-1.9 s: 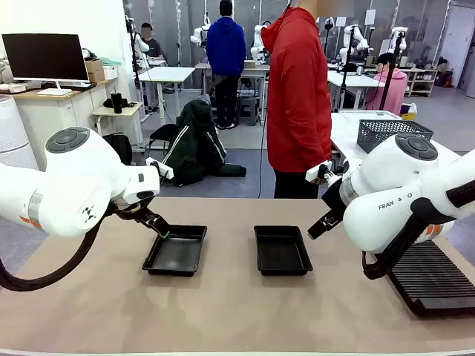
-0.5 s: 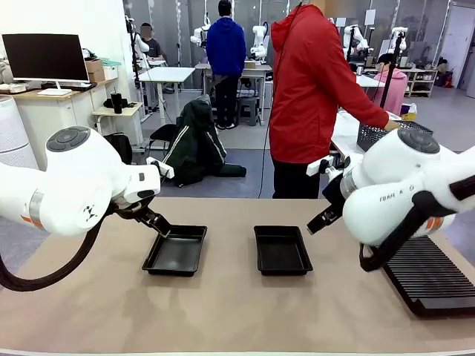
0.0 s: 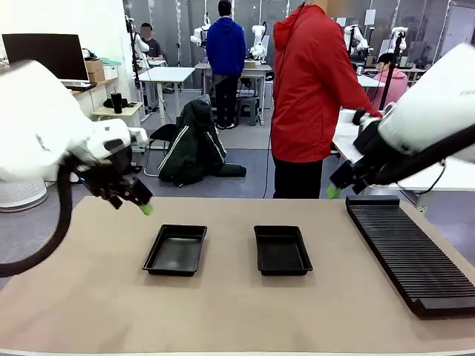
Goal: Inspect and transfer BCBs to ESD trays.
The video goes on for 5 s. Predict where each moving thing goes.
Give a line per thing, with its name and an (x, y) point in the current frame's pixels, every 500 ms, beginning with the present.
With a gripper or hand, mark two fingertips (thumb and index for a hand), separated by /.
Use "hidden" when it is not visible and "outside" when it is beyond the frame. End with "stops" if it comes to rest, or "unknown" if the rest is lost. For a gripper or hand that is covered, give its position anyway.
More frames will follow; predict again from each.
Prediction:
green circuit board: hidden hidden (387, 99) (381, 95) stops
hand on the left: outside (393, 133)/(397, 136) (394, 106)/(399, 108) (386, 93)/(390, 95) (386, 84)/(390, 89) (366, 104)/(368, 108) (365, 104)/(366, 109) (371, 98)/(372, 103) (377, 95)/(379, 100) (381, 96)/(383, 101) (382, 96)/(384, 101)
robot's left gripper: (147, 212)/(119, 206) (95, 175)/(65, 182) (72, 143)/(43, 161) (64, 131)/(33, 151) (63, 126)/(31, 146) (56, 121)/(23, 140) (54, 115)/(22, 135) (54, 110)/(22, 131) (52, 109)/(20, 130) (46, 108)/(10, 129) (41, 106)/(1, 128)
robot's right gripper: (355, 191)/(331, 194) (409, 174)/(386, 162) (462, 154)/(440, 131) outside/(465, 126) outside/(473, 127) outside outside outside stops

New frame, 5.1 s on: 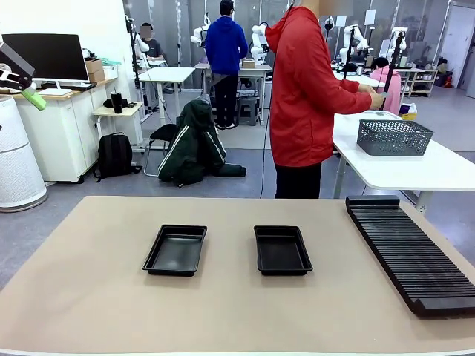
green circuit board: (381, 95) (381, 96) (382, 99) (382, 97) (382, 94) (380, 93) (371, 97) (362, 101) (357, 107) (367, 120) (387, 176)
hand on the left: (382, 96)/(384, 101) (384, 96)/(385, 100) (384, 99)/(387, 105) (383, 98)/(386, 102) (382, 96)/(385, 100) (380, 96)/(382, 99) (372, 101)/(374, 106) (365, 107)/(366, 112) (347, 119)/(348, 125) (291, 160)/(290, 167) (266, 174)/(263, 181)
hand on the right: (372, 93)/(377, 93) (372, 93)/(377, 94) (370, 94)/(376, 96) (371, 94)/(377, 95) (371, 95)/(377, 95) (370, 95)/(376, 95) (365, 97)/(371, 98) (360, 98)/(366, 102) (358, 101)/(364, 106) (371, 111)/(376, 114) (391, 164)/(396, 168)

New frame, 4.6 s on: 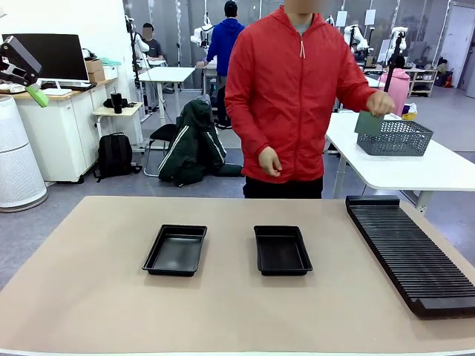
green circuit board: (369, 123) (392, 189) (405, 231) (406, 237) stops
hand on the left: (280, 168)/(278, 175) (262, 176)/(259, 183) (251, 181)/(247, 188) (249, 183)/(246, 191) (238, 188)/(235, 195) (262, 191)/(259, 198) (286, 194)/(283, 202) (348, 149)/(345, 157) (383, 112)/(379, 119) (392, 128)/(394, 133) (390, 136)/(395, 139)
hand on the right: (373, 113)/(379, 116) (395, 176)/(401, 181) (408, 211)/(416, 217) (407, 202)/(422, 211) (334, 175)/(336, 181) (326, 164)/(327, 169) (318, 152)/(318, 158) outside outside outside outside
robot's right gripper: outside outside outside outside outside outside outside/(463, 111) (453, 161)/(439, 174) (433, 187)/(436, 208) (419, 197)/(429, 220) (411, 209)/(422, 233)

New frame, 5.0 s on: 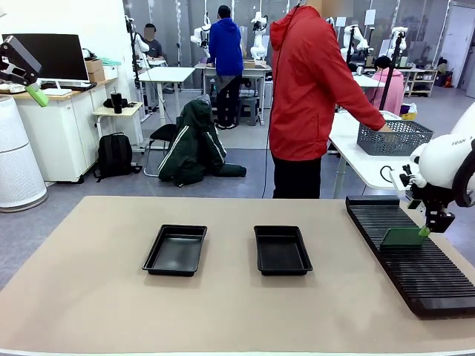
green circuit board: (406, 237) (406, 237) (406, 237) (406, 237) (406, 237) (406, 236) (406, 236) (405, 235) (415, 214) (432, 179) (449, 143)
hand on the left: (390, 136)/(395, 139) (395, 129)/(399, 133) (399, 121)/(403, 126) (394, 104)/(398, 107) (388, 93)/(391, 96) (385, 96)/(387, 100) (381, 102)/(383, 107) (378, 108)/(378, 113) (379, 108)/(379, 113) (384, 103)/(383, 109) (389, 99)/(388, 105)
hand on the right: outside outside outside (373, 82)/(381, 79) (376, 87)/(384, 85) (378, 92)/(387, 90) (377, 96)/(389, 92) (375, 100)/(390, 94) (375, 100)/(390, 94) (376, 97)/(387, 93) (376, 94)/(385, 92)
robot's right gripper: (411, 209)/(422, 233) (407, 217)/(418, 242) (406, 220)/(416, 242) (406, 222)/(415, 242) (408, 226)/(413, 239) (409, 228)/(411, 233) (409, 231)/(409, 232) (410, 230)/(410, 231) (409, 230)/(409, 231) (419, 213)/(419, 214) (458, 147)/(458, 148)

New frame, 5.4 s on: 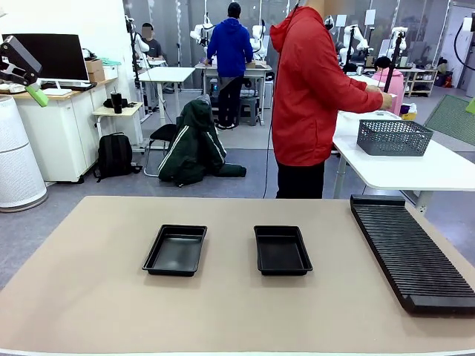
green circuit board: (454, 120) (453, 116) (449, 113) (450, 111) (395, 119) (302, 150) (238, 185) (192, 211) (173, 231) (172, 242) (172, 246)
robot's right gripper: (467, 113)/(467, 114) (462, 108)/(462, 108) (458, 106)/(458, 106) (459, 104)/(459, 104) (398, 113)/(398, 113) (303, 141)/(302, 141) (245, 182)/(245, 182) (197, 207)/(197, 206) (181, 225)/(181, 224) (180, 239)/(179, 238) (181, 244)/(181, 243)

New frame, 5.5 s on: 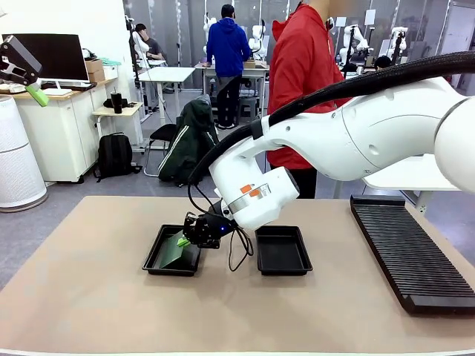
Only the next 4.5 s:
robot's left gripper: (44, 104)/outside (44, 104)/outside (44, 104)/outside (44, 104)/outside (44, 104)/outside (44, 104)/outside (44, 104)/outside (44, 104)/outside (49, 106)/(2, 122) (113, 140)/(69, 148)
robot's right gripper: (181, 244)/(180, 243) (184, 246)/(178, 241) (192, 250)/(175, 238) (210, 238)/(185, 227) (220, 223)/(188, 215) (220, 223)/(187, 215) (220, 223)/(187, 215) (220, 223)/(187, 215) (220, 223)/(187, 214) (236, 207)/(205, 193)

